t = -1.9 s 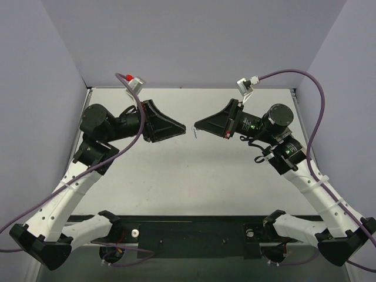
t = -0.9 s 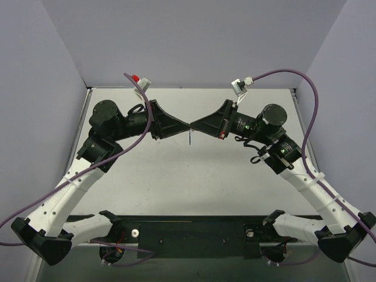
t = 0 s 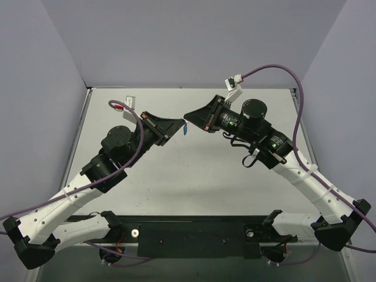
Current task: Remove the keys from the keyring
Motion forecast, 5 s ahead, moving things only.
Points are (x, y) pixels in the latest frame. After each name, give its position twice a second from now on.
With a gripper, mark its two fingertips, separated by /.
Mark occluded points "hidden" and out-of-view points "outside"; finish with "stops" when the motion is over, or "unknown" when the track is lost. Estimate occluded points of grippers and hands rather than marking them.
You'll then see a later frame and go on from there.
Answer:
keyring with silver key and blue tag: (186, 126) (182, 125) (186, 124) (191, 123) (196, 131) (198, 132) (202, 124) (201, 122) (198, 123) (197, 125) (197, 126)
robot's left gripper: (183, 120)/(183, 120) (180, 121)/(180, 121) (181, 121)/(181, 121) (168, 124)/(172, 118) (164, 118)/(170, 118) (188, 123)/(190, 125) (187, 118)/(188, 120) (189, 116)/(190, 117) (196, 116)/(196, 116) (195, 116)/(196, 117) (190, 114)/(192, 116)
robot's right gripper: (186, 115)/(186, 115) (183, 115)/(184, 115) (184, 115)/(185, 115) (193, 114)/(194, 114) (195, 121)/(196, 121) (198, 120)/(199, 120) (204, 112)/(205, 112) (203, 110)/(203, 110) (197, 114)/(197, 114) stops

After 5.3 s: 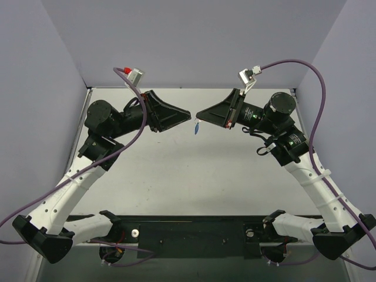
robot's left gripper: (190, 113)/(190, 114) (191, 114)/(192, 116) (202, 118)/(202, 119) (202, 116)/(202, 117) (202, 116)/(202, 116) (201, 116)/(201, 116) (199, 116)/(199, 116) (198, 115)/(198, 115) (198, 117)/(199, 117) (192, 113)/(194, 113) (190, 111)/(191, 112)

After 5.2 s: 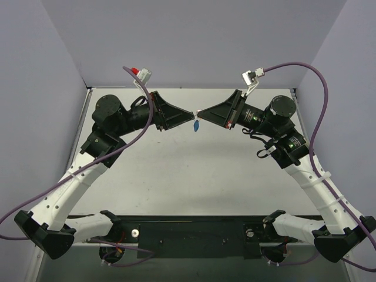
robot's left gripper: (193, 114)/(194, 115) (194, 115)/(194, 115) (194, 115)/(195, 115) (190, 114)/(192, 115) (191, 112)/(193, 113) (194, 114)/(194, 114) (196, 110)/(196, 110) (194, 111)/(194, 111) (192, 113)/(193, 112) (168, 114)/(174, 112) (173, 114)/(176, 115)

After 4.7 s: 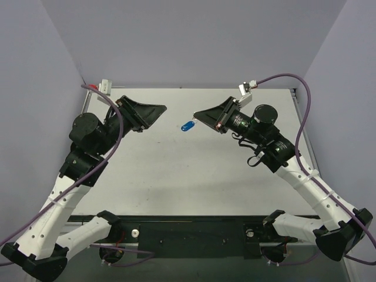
robot's left gripper: (161, 108)/(165, 106) (176, 114)/(177, 117) (181, 115)/(182, 118) (187, 117)/(188, 119) (189, 116)/(189, 117) (189, 116)/(189, 116) (189, 115)/(189, 115) (189, 115)/(189, 115) (188, 116)/(188, 116) (188, 118)/(188, 118) (188, 119)/(188, 119)
robot's right gripper: (196, 114)/(196, 114) (194, 110)/(194, 111) (191, 109)/(191, 109) stops

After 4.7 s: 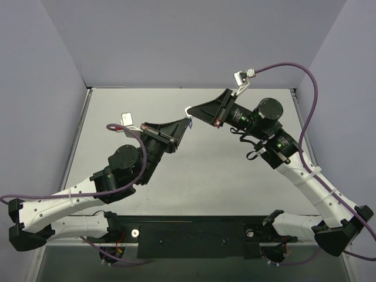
robot's left gripper: (188, 119)/(188, 119) (188, 121)/(189, 117) (179, 122)/(187, 116) (154, 102)/(164, 104) (177, 110)/(179, 114) (180, 108)/(182, 111) (185, 108)/(186, 110) (187, 109)/(187, 109) stops
robot's right gripper: (188, 109)/(189, 109) (188, 110)/(189, 110) (189, 110)/(189, 110) (190, 106)/(190, 106) (191, 103)/(191, 104) (189, 101)/(188, 101) (186, 102)/(185, 103) (185, 102)/(185, 102) stops

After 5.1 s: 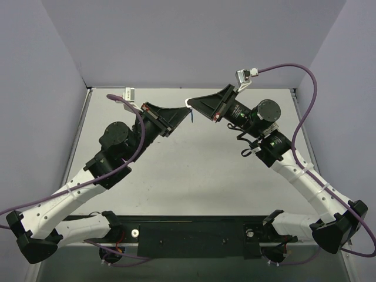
keyring with silver key and blue tag: (191, 112) (191, 110) (188, 113) (186, 115) (184, 118) (183, 119) (183, 119) (181, 119) (183, 117) (187, 115) (189, 112)
robot's left gripper: (188, 107)/(188, 107) (188, 107)/(188, 107) (182, 109)/(185, 107) (176, 109)/(181, 109) (171, 111)/(174, 114) (178, 113)/(179, 118) (178, 113)/(180, 117) (179, 113)/(181, 116) (180, 114)/(180, 114) (179, 110)/(179, 110) (182, 108)/(182, 108)
robot's right gripper: (188, 101)/(188, 101) (188, 100)/(188, 100) (187, 103)/(187, 103) (185, 104)/(186, 104) (184, 107)/(183, 108) (181, 107)/(181, 108) (180, 107)/(180, 107) (179, 109)/(178, 109) (178, 107)/(178, 108) (177, 104)/(177, 105) (180, 101)/(180, 102)

